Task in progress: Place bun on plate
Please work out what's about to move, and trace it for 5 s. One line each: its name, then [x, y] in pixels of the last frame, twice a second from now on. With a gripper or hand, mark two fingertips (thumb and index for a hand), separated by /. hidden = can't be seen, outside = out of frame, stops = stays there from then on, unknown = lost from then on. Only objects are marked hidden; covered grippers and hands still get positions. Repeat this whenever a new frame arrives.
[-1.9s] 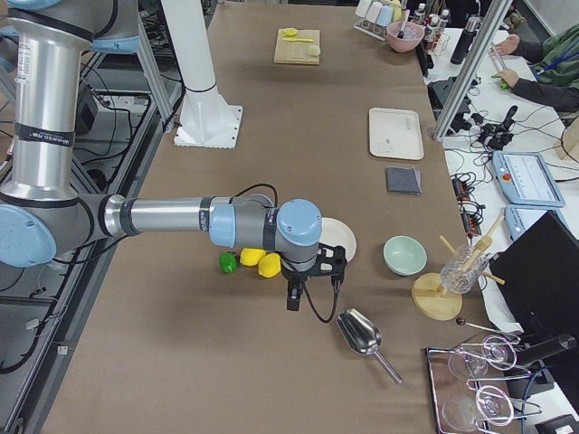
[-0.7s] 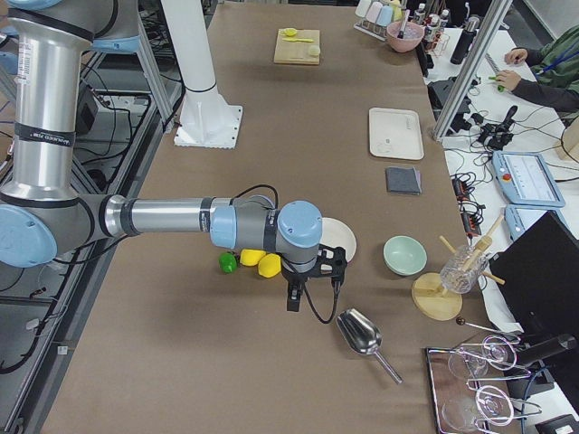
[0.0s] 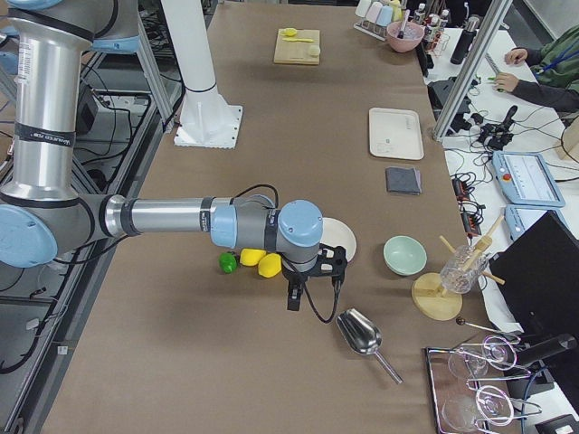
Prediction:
round cream plate: [327, 244] [327, 244] [327, 244] [327, 244] [327, 244] [327, 244] [327, 244] [325, 242] [321, 240] [327, 209] [335, 172]
robot's right gripper: [299, 270]/[295, 303] [299, 270]/[295, 302] [300, 269]/[297, 301] [316, 256]/[315, 287] [338, 250]/[341, 278] [335, 248]/[339, 274] [325, 252]/[329, 277] [321, 257]/[325, 275] [324, 263]/[325, 265] [330, 241]/[330, 242] [342, 186]/[342, 187]

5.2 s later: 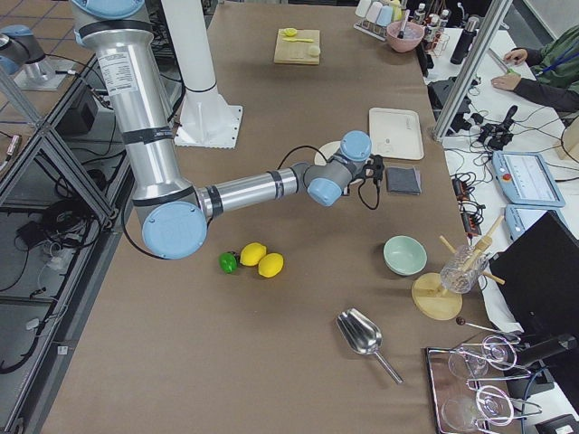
round cream plate: [337, 160] [329, 143] [321, 125] [315, 119] [311, 120] [307, 122] stops
robot's left gripper: outside outside [333, 9]/[332, 14] [331, 24]/[330, 29] [328, 30]/[326, 37] [323, 39]/[320, 46] [317, 40]/[313, 48] [313, 45]/[309, 52] [314, 48]/[311, 53] [314, 49]/[313, 50] [324, 49]/[323, 49]
robot's right gripper: [339, 171]/[339, 172] [327, 143]/[327, 144] [317, 131]/[317, 132] [306, 131]/[306, 132] [302, 133]/[302, 134] [308, 123]/[306, 138] [318, 116]/[314, 135] [322, 114]/[319, 134] [323, 113]/[319, 132] [326, 113]/[322, 132] [332, 109]/[326, 129]

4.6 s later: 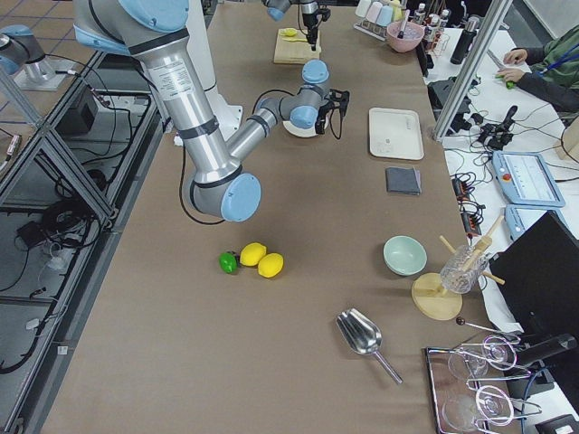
small pale bun: [315, 48] hidden hidden [308, 88] hidden hidden hidden hidden hidden hidden hidden
hand (farther from the camera) on the right: [511, 61]/[504, 62] [511, 61]/[504, 62] [511, 61]/[504, 62] [511, 61]/[504, 62] [511, 61]/[504, 62] [511, 61]/[505, 62] [511, 61]/[505, 62] [512, 60]/[506, 61] [516, 64]/[509, 65] [519, 69]/[513, 69] [520, 69]/[514, 69]
robot's left gripper: [315, 48]/[314, 49] [327, 51]/[327, 51] [328, 72]/[328, 72] [311, 95]/[311, 95] [295, 108]/[295, 111] [294, 115]/[294, 118] [297, 119]/[297, 123] [299, 117]/[298, 126] [308, 103]/[308, 114] [335, 74]/[336, 84] [351, 48]/[355, 58]
robot's right gripper: [327, 111]/[323, 131] [333, 111]/[326, 131] [329, 134]/[325, 154] [326, 148]/[323, 169] [326, 156]/[324, 177] [326, 154]/[324, 175] [327, 153]/[324, 174] [327, 152]/[324, 173] [328, 154]/[325, 175] [322, 176]/[321, 198] [314, 224]/[316, 251]

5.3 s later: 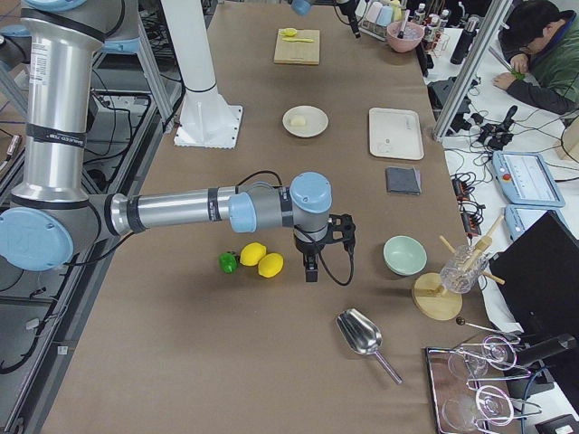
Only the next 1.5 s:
robot's left gripper: [356, 23]/[358, 34] outside outside outside
robot's right gripper: [308, 249]/[310, 278] [297, 264]/[298, 296] [305, 258]/[306, 290] [305, 260]/[305, 292]

